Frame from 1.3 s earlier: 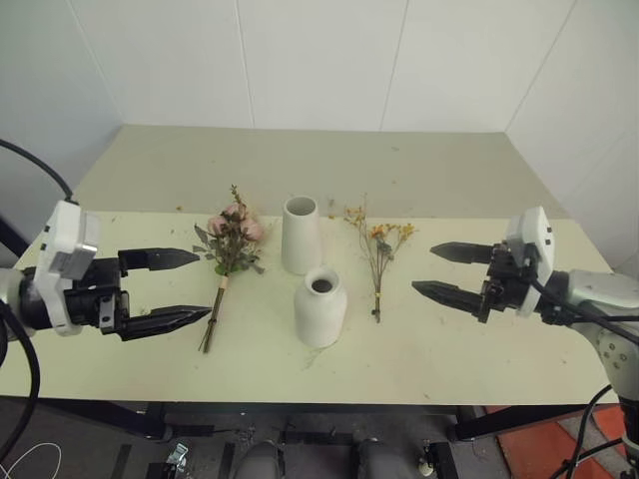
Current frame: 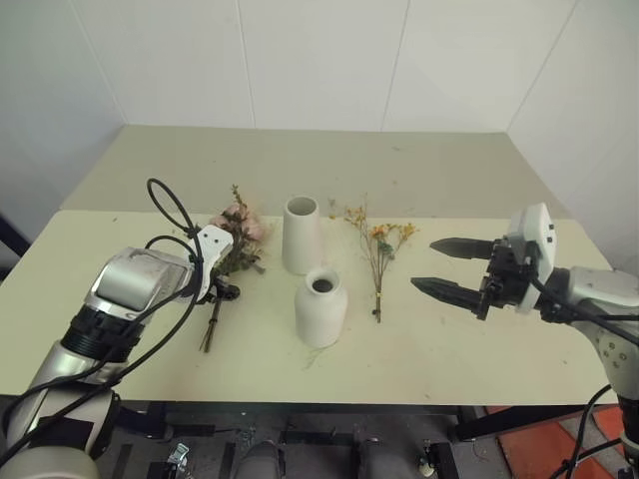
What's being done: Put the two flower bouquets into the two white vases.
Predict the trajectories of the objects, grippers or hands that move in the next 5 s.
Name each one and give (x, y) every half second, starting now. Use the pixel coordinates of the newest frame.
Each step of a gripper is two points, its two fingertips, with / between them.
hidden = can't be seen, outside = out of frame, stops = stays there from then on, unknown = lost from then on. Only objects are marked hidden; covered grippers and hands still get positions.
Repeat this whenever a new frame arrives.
pink rose bouquet: (230, 253) (199, 223) (236, 89) (274, 60) (308, 62) (313, 90) (321, 116) (306, 130) (306, 129) (302, 129) (299, 129)
yellow flower bouquet: (378, 249) (378, 249) (381, 249) (380, 249) (379, 249) (378, 249) (376, 249) (373, 249) (374, 249) (368, 227) (356, 172)
left gripper: (208, 286)/(238, 291) (186, 255)/(195, 258) (235, 142)/(244, 146) (276, 115)/(285, 119) (310, 115)/(318, 118) (306, 139)/(323, 143) (278, 152)/(318, 172) (229, 194)/(263, 232) (229, 243)/(238, 300) (225, 266)/(225, 330) (217, 264)/(219, 328)
right gripper: (429, 245)/(410, 280) (432, 243)/(413, 278) (424, 230)/(404, 262) (432, 227)/(410, 260) (443, 228)/(421, 262) (447, 227)/(424, 261) (440, 234)/(418, 266) (407, 250)/(383, 268) (389, 257)/(366, 278) (370, 256)/(355, 266) (356, 219)/(345, 226)

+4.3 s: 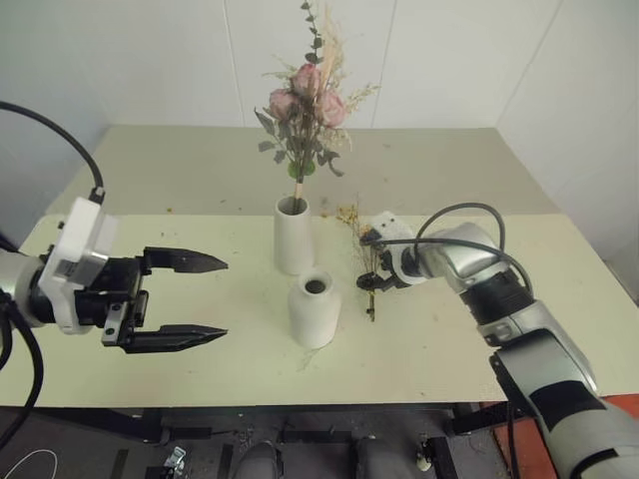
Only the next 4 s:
yellow flower bouquet: (372, 249) (361, 194) (349, 139) (332, 104) (298, 150) (297, 216) (297, 251) stops
left gripper: (229, 266)/(228, 331) (220, 265)/(221, 329) (212, 264)/(215, 327) (203, 262)/(209, 325) (196, 262)/(204, 323) (196, 257)/(203, 319) (198, 255)/(204, 315) (196, 254)/(202, 313) (198, 253)/(206, 309)
right gripper: (375, 271)/(359, 281) (362, 234)/(349, 242) (348, 197)/(339, 202) (333, 175)/(326, 179) (310, 217)/(302, 221) (330, 237)/(316, 260) (407, 235)/(391, 272) (446, 236)/(431, 273) (448, 236)/(432, 272)

